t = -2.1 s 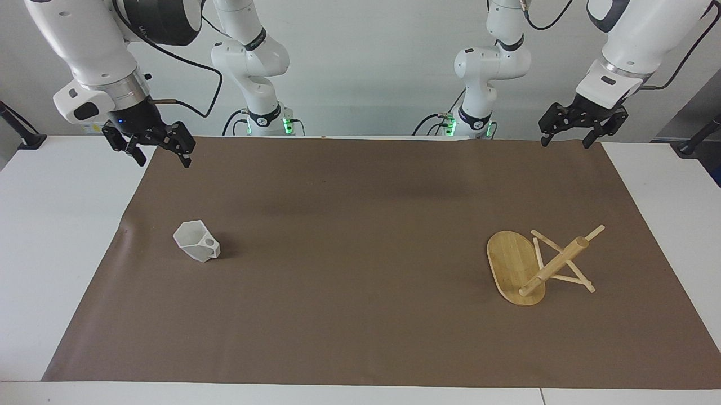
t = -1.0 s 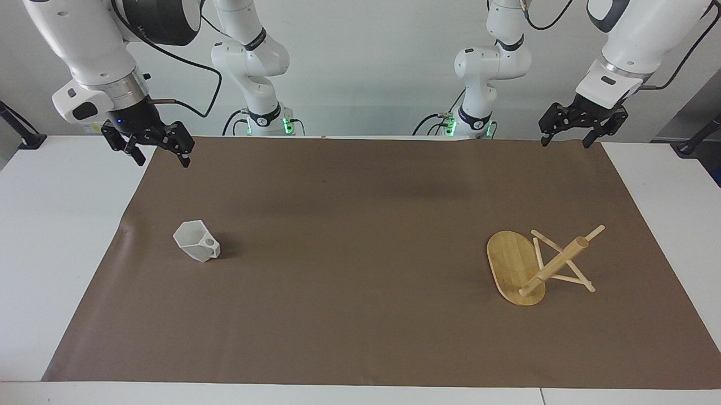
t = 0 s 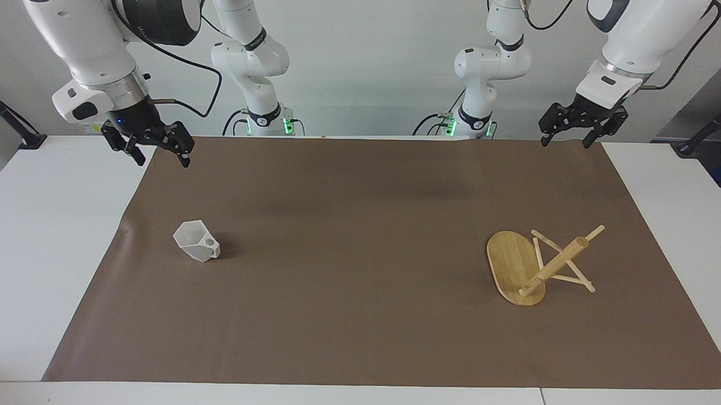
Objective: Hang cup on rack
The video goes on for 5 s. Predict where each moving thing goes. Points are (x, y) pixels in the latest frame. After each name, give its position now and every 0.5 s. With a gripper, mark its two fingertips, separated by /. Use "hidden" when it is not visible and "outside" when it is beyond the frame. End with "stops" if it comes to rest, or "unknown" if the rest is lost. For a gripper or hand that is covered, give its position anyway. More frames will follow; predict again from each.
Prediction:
robot's right gripper: (144, 163)/(185, 164) (144, 163)/(185, 164) (144, 163)/(185, 164) (143, 165)/(185, 166) (149, 193)/(187, 196) (162, 213)/(196, 216) (163, 221)/(196, 225) (165, 227)/(197, 231) (161, 225)/(191, 231) (161, 227)/(190, 234) (164, 231)/(193, 238)

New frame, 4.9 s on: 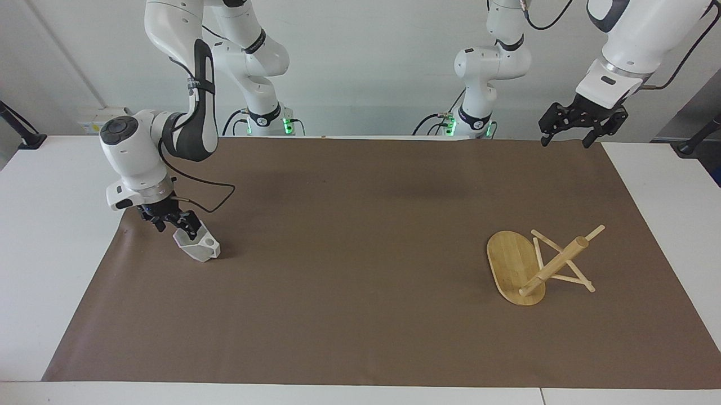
white faceted cup: (196, 241) (196, 241) (196, 241) (197, 239) (197, 229) (236, 200) (298, 174) (347, 149) (383, 145) (415, 147) (429, 142)
robot's left gripper: (546, 143)/(585, 144) (546, 143)/(585, 144) (546, 143)/(585, 144) (546, 143)/(585, 144) (546, 143)/(585, 144) (546, 143)/(585, 144) (545, 144)/(583, 142) (526, 150)/(546, 135) (521, 153)/(515, 131) (507, 158)/(495, 132) (453, 163)/(446, 137)
robot's right gripper: (163, 231)/(193, 238) (167, 232)/(191, 238) (177, 234)/(185, 236) (181, 234)/(182, 235) (180, 225)/(181, 225) (213, 197)/(215, 197) (277, 179)/(278, 179) (326, 154)/(327, 153) (359, 151)/(360, 150) (394, 153)/(396, 152) (408, 149)/(409, 148)

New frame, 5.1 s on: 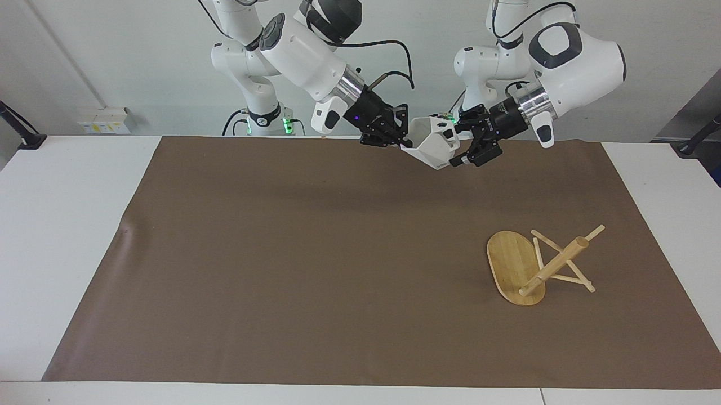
white faceted cup: (430, 142) (430, 142) (430, 142) (431, 141) (432, 141) (437, 143) (452, 155) (466, 181) (480, 203) (492, 219) (501, 228)
robot's left gripper: (452, 164)/(446, 137) (454, 166)/(445, 138) (441, 166)/(432, 138) (439, 165)/(433, 145) (440, 166)/(434, 145) (445, 167)/(438, 147) (463, 176)/(454, 154) (482, 194)/(466, 173) (496, 211)/(476, 193) (508, 224)/(484, 208) (517, 232)/(491, 218)
robot's right gripper: (409, 148)/(410, 148) (409, 148)/(411, 147) (409, 148)/(411, 147) (409, 147)/(411, 146) (409, 148)/(412, 146) (399, 153)/(417, 142) (389, 154)/(420, 136) (382, 159)/(413, 140) (353, 177)/(385, 156) (311, 193)/(347, 177) (269, 198)/(307, 186)

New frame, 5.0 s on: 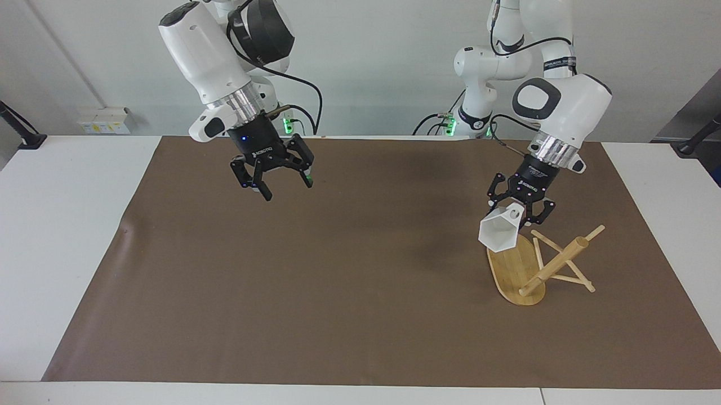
white faceted cup: (501, 227) (507, 235) (509, 240) (515, 245) (522, 247) (528, 250) (532, 252) (536, 258) stops
robot's left gripper: (516, 232)/(491, 217) (522, 239)/(496, 226) (523, 243)/(497, 229) (527, 247)/(500, 234) (531, 248)/(504, 236) (536, 251)/(508, 240) (540, 252)/(512, 242) (545, 252)/(514, 241) (554, 251)/(517, 237) (569, 247)/(531, 228) (587, 229)/(551, 208)
robot's right gripper: (271, 198)/(308, 186) (215, 193)/(255, 183) (169, 187)/(210, 182) (148, 183)/(191, 181) (152, 174)/(195, 173) (151, 161)/(195, 160) (151, 157)/(194, 157) (135, 156)/(178, 157) stops

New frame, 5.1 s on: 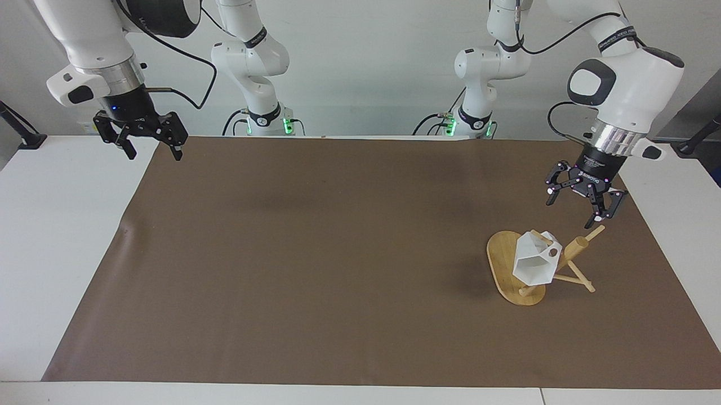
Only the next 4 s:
robot's left gripper: (589, 227)/(553, 206) (590, 202)/(562, 179) (575, 192)/(570, 170) (556, 175)/(582, 165) (554, 153)/(592, 151) (550, 150)/(589, 149) (551, 150)/(590, 149) (550, 149)/(590, 149) (548, 156)/(587, 155)

